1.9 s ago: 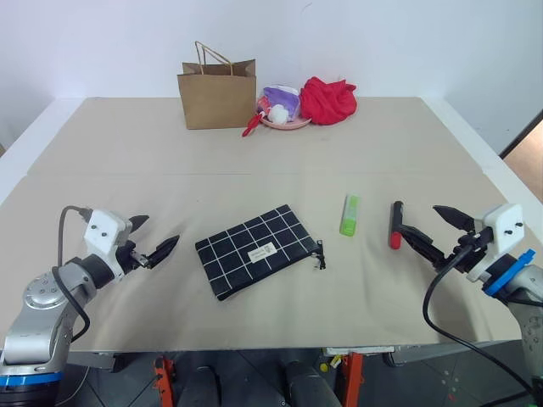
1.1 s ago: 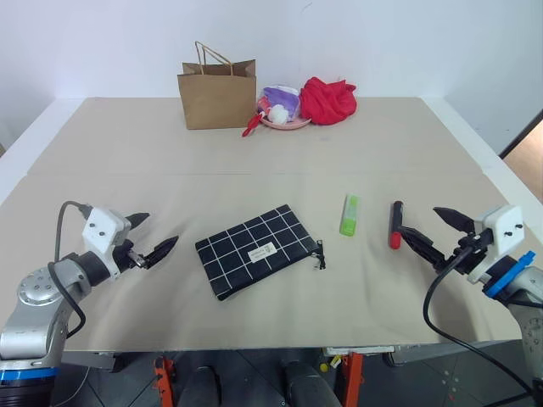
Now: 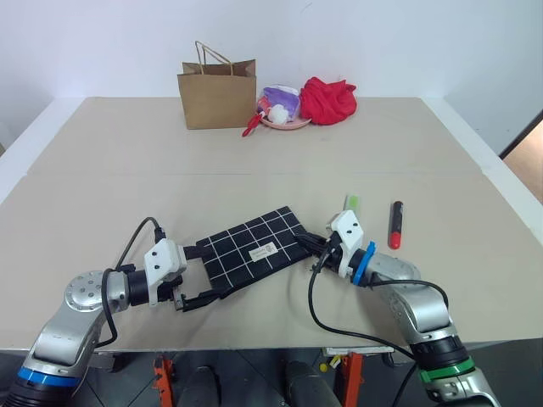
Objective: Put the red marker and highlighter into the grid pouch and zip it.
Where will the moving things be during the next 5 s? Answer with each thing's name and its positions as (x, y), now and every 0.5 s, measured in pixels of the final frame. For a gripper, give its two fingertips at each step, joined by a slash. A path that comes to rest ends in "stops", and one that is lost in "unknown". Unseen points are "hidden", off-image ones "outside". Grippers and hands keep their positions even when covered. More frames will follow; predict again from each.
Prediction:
black grid pouch: (256, 250) (257, 248) (257, 251) (257, 249) (258, 246) (257, 242) (258, 237) (261, 238) (264, 236) (268, 234) (271, 233)
left gripper: (214, 250)/(229, 288) (213, 246)/(221, 290) (221, 264)/(223, 311) (230, 248)/(233, 288) (240, 249)/(242, 276) (251, 253)/(252, 267) (265, 252)/(265, 255) (266, 252)/(266, 256) (267, 249)/(267, 252) (271, 246)/(271, 249) (274, 243)/(274, 246)
right gripper: (297, 233)/(294, 237) (296, 231)/(293, 235) (295, 231)/(292, 234) (295, 231)/(291, 234) (295, 231)/(292, 234) (310, 223)/(300, 234) (328, 231)/(305, 256) (320, 235)/(310, 248) (316, 234)/(312, 239) (297, 233)/(294, 237) (278, 236)/(275, 240)

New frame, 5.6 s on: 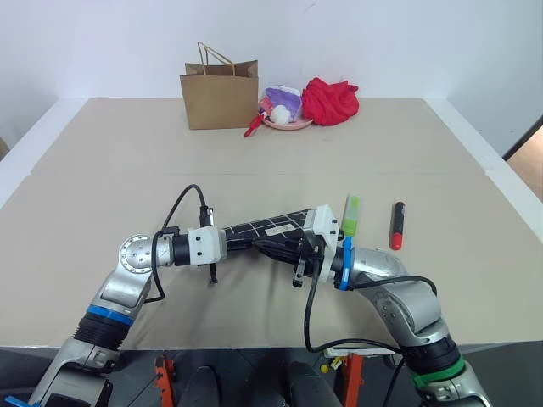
green highlighter: (350, 215) (350, 215) (350, 215) (350, 215) (340, 211) (356, 200) (333, 240) (334, 255) (334, 263) (324, 259) (309, 249)
right gripper: (254, 240)/(252, 243) (316, 205)/(297, 224) (354, 201)/(328, 215) (360, 220)/(338, 225) (352, 221)/(338, 226) (370, 209)/(355, 215) (350, 240)/(342, 257) (350, 252)/(344, 270) (349, 260)/(344, 278) (340, 255)/(335, 276) (325, 244)/(320, 269)

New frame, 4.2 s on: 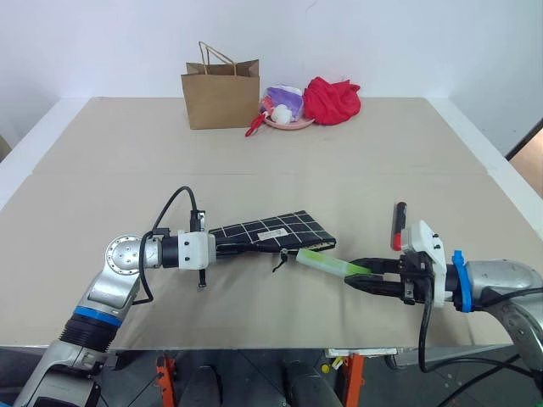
green highlighter: (333, 265) (318, 255) (303, 244) (296, 240) (295, 241) (295, 242) (295, 242) stops
black marker with red cap: (396, 225) (396, 225) (396, 225) (396, 225) (396, 224) (395, 224) (380, 232) (355, 246) (330, 260) (333, 255) (321, 250)
right gripper: (349, 262)/(344, 280) (334, 251)/(329, 273) (319, 240)/(314, 266) (335, 236)/(328, 266) (366, 236)/(358, 254) (398, 235)/(387, 242) (392, 241)/(382, 248) (373, 252)/(365, 262) (353, 262)/(347, 276) (357, 255)/(351, 269) (345, 250)/(340, 263)

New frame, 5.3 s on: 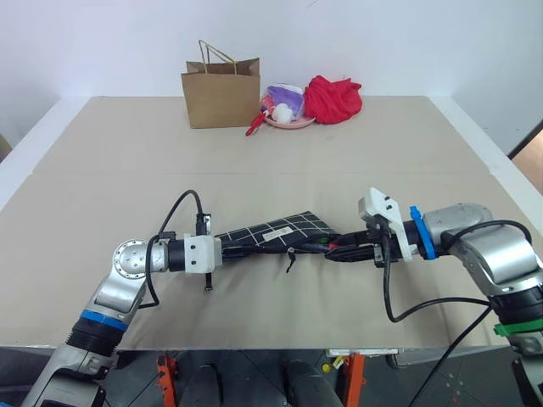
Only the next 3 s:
black marker with red cap: (306, 246) (293, 243) (294, 239) (299, 235) (299, 235) hidden hidden
right gripper: (329, 242)/(324, 256) (334, 246)/(341, 283) (305, 235)/(308, 287) (284, 244)/(288, 270) (286, 249)/(286, 254) (315, 231)/(315, 235) (346, 232)/(345, 236)

